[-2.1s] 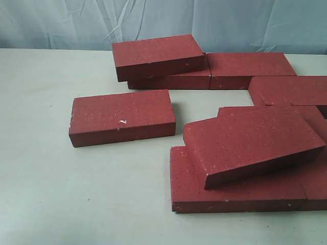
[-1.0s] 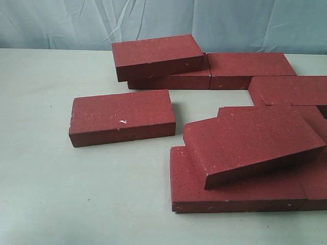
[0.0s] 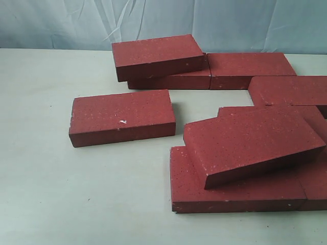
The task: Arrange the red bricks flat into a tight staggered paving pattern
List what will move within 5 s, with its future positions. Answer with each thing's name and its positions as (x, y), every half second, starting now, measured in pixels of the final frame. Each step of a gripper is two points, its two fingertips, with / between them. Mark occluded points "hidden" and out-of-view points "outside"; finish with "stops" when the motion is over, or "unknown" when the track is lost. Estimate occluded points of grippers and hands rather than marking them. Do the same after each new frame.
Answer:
robot's left gripper: outside outside outside outside outside outside outside (8, 94)/(8, 94) (14, 107)/(14, 107) (33, 125)/(33, 125) (53, 130)/(53, 130)
robot's right gripper: outside outside outside outside outside outside outside outside (296, 89)/(296, 89) (202, 75)/(202, 75) (149, 98)/(149, 98)

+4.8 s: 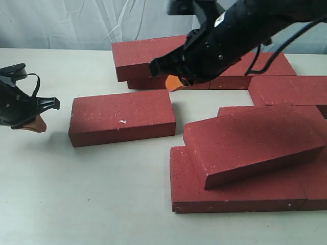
red brick with white chip: (122, 117) (122, 117) (130, 114) (137, 107) (142, 102) (143, 102) (143, 102) (145, 101) (153, 99) (157, 99) (157, 99)
robot's left gripper: (44, 129)/(45, 129) (60, 128)/(60, 128) (77, 115)/(77, 115) (91, 106)/(91, 106) (98, 99)/(98, 99) (86, 99)/(86, 99) (78, 93)/(79, 93) (93, 102)/(93, 102) (108, 101)/(108, 101) (109, 95)/(109, 95) (93, 105)/(93, 105)
robot's right gripper: (167, 87)/(167, 87) (126, 115)/(126, 115) (128, 138)/(128, 138) (144, 120)/(144, 120) (150, 112)/(150, 112) (153, 110)/(153, 110) (141, 124)/(141, 124) (145, 125)/(145, 125) (154, 120)/(154, 120) (157, 125)/(157, 125) (160, 94)/(160, 94)

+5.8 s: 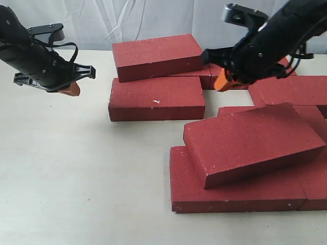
red brick with white chip: (157, 99) (157, 99) (160, 98) (174, 97) (194, 97) (207, 97) (213, 97) stops
robot's left gripper: (79, 92)/(79, 92) (79, 86)/(80, 86) (94, 97)/(94, 97) (133, 93)/(133, 93) (148, 99)/(148, 99) (164, 94)/(164, 94) (168, 93)/(168, 93) (139, 80)/(139, 80) (116, 76)/(116, 76) (97, 96)/(97, 96) (69, 107)/(69, 107)
robot's right gripper: (217, 88)/(217, 88) (269, 81)/(269, 81) (275, 69)/(275, 69) (276, 68)/(276, 68) (276, 68)/(276, 68) (276, 68)/(276, 68) (276, 68)/(276, 68) (276, 68)/(276, 68) (279, 88)/(279, 88) (309, 98)/(309, 98) outside

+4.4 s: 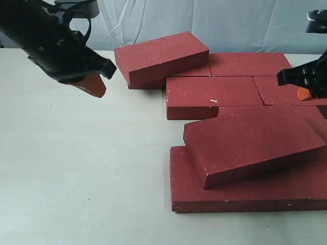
speckled red brick: (250, 145) (250, 145) (237, 144) (146, 148) (131, 150) (131, 150) (116, 155) (100, 161) (90, 164) stops
robot's left gripper: (102, 93)/(102, 93) (70, 104)/(70, 105) (70, 104)/(70, 104) (71, 102)/(71, 102) (71, 101)/(72, 101) (70, 96)/(70, 96) (50, 93)/(50, 93) (49, 94)/(49, 94) (21, 94)/(22, 94) (9, 97)/(9, 97) (15, 111)/(16, 111)
robot's right gripper: (302, 97)/(302, 97) outside (298, 134)/(298, 134) (205, 131)/(205, 131) (190, 121)/(190, 121) (208, 114)/(208, 114) (179, 145)/(179, 145) (151, 163)/(151, 163) (153, 149)/(153, 149) (135, 163)/(135, 163) (113, 203)/(113, 203)

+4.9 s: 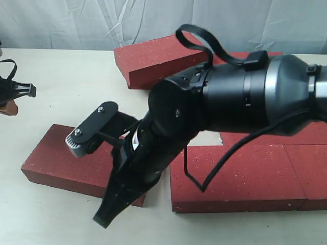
speckled red brick: (90, 164) (90, 164) (90, 164) (91, 164) (92, 159) (94, 151) (95, 146) (96, 144) (98, 144) (108, 139) (112, 136)
robot's left gripper: (15, 111)/(16, 111) (15, 121)/(15, 121) (18, 131)/(18, 131) (21, 135)/(21, 135) (25, 134)/(25, 134) (26, 134)/(26, 134) (26, 134)/(26, 133) (27, 133)/(28, 133) (29, 138)/(29, 138) (57, 126)/(57, 126) (64, 116)/(64, 116)
robot's right gripper: (116, 193)/(116, 193) (105, 218)/(105, 218) (104, 214)/(104, 214) (110, 218)/(110, 218) (124, 195)/(124, 195) (129, 173)/(129, 173) (128, 169)/(128, 169) (132, 159)/(132, 159) (170, 123)/(170, 123) (193, 118)/(193, 118) (192, 118)/(192, 118)

